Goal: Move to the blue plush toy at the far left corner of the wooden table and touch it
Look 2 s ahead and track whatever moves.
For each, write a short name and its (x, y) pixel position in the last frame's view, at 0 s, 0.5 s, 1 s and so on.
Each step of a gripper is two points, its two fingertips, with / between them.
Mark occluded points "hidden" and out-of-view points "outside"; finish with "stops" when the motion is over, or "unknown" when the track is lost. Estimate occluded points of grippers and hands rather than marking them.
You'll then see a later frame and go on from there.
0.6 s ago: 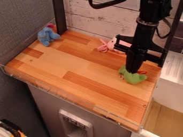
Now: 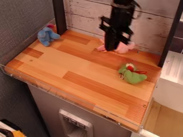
black robot gripper: (108, 50)/(111, 51) (75, 36)/(76, 37) (55, 31)/(56, 33) (49, 28)/(49, 29) (49, 28)/(49, 29)

